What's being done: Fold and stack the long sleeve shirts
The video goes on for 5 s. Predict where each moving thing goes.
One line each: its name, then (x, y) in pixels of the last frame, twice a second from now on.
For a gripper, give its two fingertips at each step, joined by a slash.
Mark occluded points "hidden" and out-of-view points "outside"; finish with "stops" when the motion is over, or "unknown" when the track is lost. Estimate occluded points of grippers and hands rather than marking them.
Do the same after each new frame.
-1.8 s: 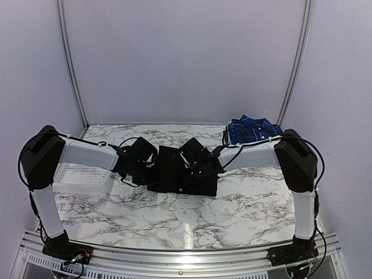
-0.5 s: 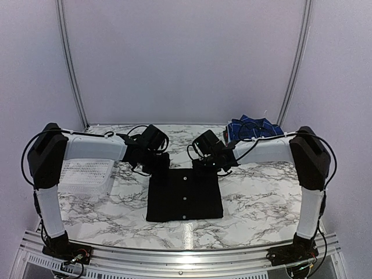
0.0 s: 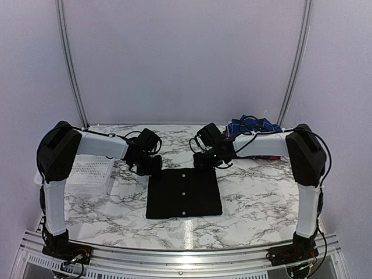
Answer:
black button-up shirt: (184, 194) (184, 194) (185, 192) (185, 192) (185, 192) (184, 191) (167, 188) (159, 187) stops
robot's left gripper: (158, 172)/(158, 172) (157, 170)/(158, 170) (148, 165)/(152, 164) (135, 189)/(143, 188) (144, 198)/(153, 198) (152, 198)/(152, 198) (129, 189)/(129, 189) (125, 173)/(137, 172) (126, 165)/(139, 164) (127, 164)/(139, 163) (129, 166)/(141, 165)
robot's right gripper: (195, 165)/(205, 163) (206, 169)/(210, 169) (207, 172)/(212, 171) (213, 165)/(224, 163) (222, 169)/(233, 168) (224, 171)/(235, 170) (236, 166)/(248, 166) (231, 167)/(239, 167) (230, 157)/(237, 158) (233, 154)/(236, 155) (246, 165)/(246, 165)

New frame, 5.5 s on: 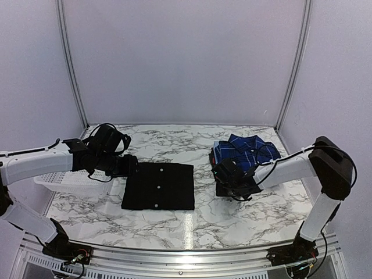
black button-up shirt: (159, 187) (159, 187) (159, 187) (159, 187) (159, 187) (159, 187) (159, 187) (159, 187) (159, 187) (162, 186) (168, 185)
stack of folded shirts, blue plaid on top: (246, 158) (238, 166) (238, 166) (238, 166) (238, 166) (240, 166) (246, 166) (246, 166) (246, 166) (261, 160) (262, 159)
robot's left gripper: (130, 171)/(141, 170) (130, 171)/(142, 170) (129, 173)/(141, 172) (130, 174)/(142, 172) (130, 175)/(142, 173) (124, 183)/(137, 182) (120, 187)/(134, 187) (121, 185)/(134, 185) (121, 188)/(135, 189) (126, 188)/(139, 189) (135, 188)/(146, 188)
robot's right gripper: (224, 188)/(224, 188) (201, 184)/(210, 184) (229, 160)/(234, 161) (227, 167)/(240, 166) (190, 152)/(203, 151) (188, 168)/(199, 168) (190, 169)/(203, 169) (185, 181)/(198, 180) (187, 183)/(200, 182) (211, 174)/(224, 176) (202, 178)/(215, 179)

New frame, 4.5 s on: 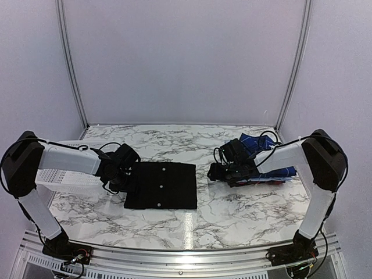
black button-up shirt: (162, 186) (167, 185) (170, 184) (169, 184) (166, 182) (155, 175) (140, 163) (138, 159) (152, 163) (178, 172) (185, 176)
robot's left gripper: (125, 188)/(139, 189) (134, 188)/(146, 188) (132, 183)/(144, 183) (137, 185)/(143, 185) (139, 179)/(139, 179) (134, 160)/(134, 160) (132, 142)/(132, 142) (144, 143)/(144, 143) (156, 135)/(156, 135) (210, 164)/(224, 164) (156, 145)/(173, 142)
robot's right gripper: (209, 175)/(222, 176) (205, 178)/(217, 179) (198, 185)/(206, 185) (197, 185)/(204, 185) (194, 187)/(201, 187) (180, 189)/(187, 189) (158, 183)/(165, 183) (139, 184)/(148, 184) (153, 190)/(162, 191) (222, 168)/(235, 170) (213, 176)/(227, 176)

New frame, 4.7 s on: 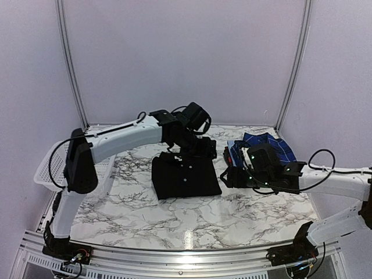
black button-up shirt: (185, 176) (185, 176) (185, 176) (181, 175) (180, 179) (183, 185) (182, 186) (175, 190) (164, 196) (159, 199) (159, 199)
robot's left gripper: (197, 156)/(215, 156) (142, 170)/(158, 167) (150, 178)/(163, 176) (161, 173)/(161, 173) (141, 174)/(156, 173) (149, 176)/(152, 175) (157, 187)/(158, 187) (149, 195)/(150, 195) (129, 204)/(131, 204) (130, 183)/(140, 182) (129, 183)/(140, 182)
robot's right gripper: (221, 176)/(236, 177) (210, 175)/(224, 174) (204, 173)/(216, 173) (201, 174)/(201, 174) (203, 177)/(207, 176) (209, 183)/(217, 182) (201, 181)/(208, 180) (195, 191)/(202, 189) (179, 199)/(187, 197) (206, 181)/(216, 179) (238, 186)/(247, 186)

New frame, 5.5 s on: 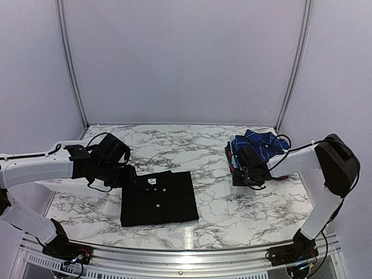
stack of folded shirts, blue plaid on top: (261, 156) (261, 156) (261, 156) (261, 156) (261, 156) (260, 162) (250, 179) (247, 184) stops
robot's left gripper: (128, 182)/(139, 181) (126, 183)/(136, 182) (123, 186)/(135, 186) (118, 191)/(130, 190) (118, 191)/(130, 189) (120, 190)/(132, 189) (118, 190)/(131, 189) (114, 193)/(128, 192) (115, 195)/(128, 194) (119, 200)/(132, 200) (123, 203)/(135, 203)
robot's right gripper: (238, 180)/(238, 180) (220, 198)/(220, 198) (217, 172)/(227, 172) (234, 143)/(248, 144) (262, 118)/(274, 123) (257, 145)/(268, 149) (239, 155)/(251, 158) (242, 139)/(255, 142) (197, 162)/(211, 160) (184, 189)/(199, 186) (180, 199)/(192, 196)

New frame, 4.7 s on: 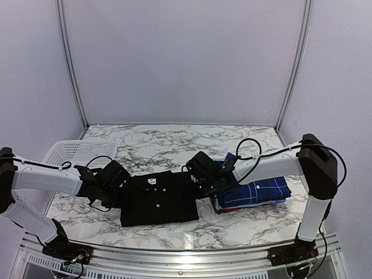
black button-up shirt: (159, 199) (158, 198) (161, 188) (185, 160) (240, 161) (259, 168) (258, 173) (256, 178) stops
robot's left gripper: (120, 203)/(134, 203) (130, 202)/(133, 202) (140, 182)/(140, 182) (165, 151)/(165, 151) (225, 157)/(225, 157) (235, 171)/(235, 171) (225, 175)/(237, 174) (197, 175)/(211, 175) (149, 165)/(170, 163) (129, 165)/(152, 160) (129, 164)/(152, 160)
robot's right gripper: (184, 195)/(198, 192) (182, 197)/(185, 196) (180, 183)/(180, 183) (200, 150)/(200, 150) (267, 147)/(267, 147) (281, 157)/(281, 157) (273, 156)/(287, 157) (244, 155)/(260, 154) (185, 177)/(201, 172) (178, 183)/(196, 179) (194, 181)/(212, 180)

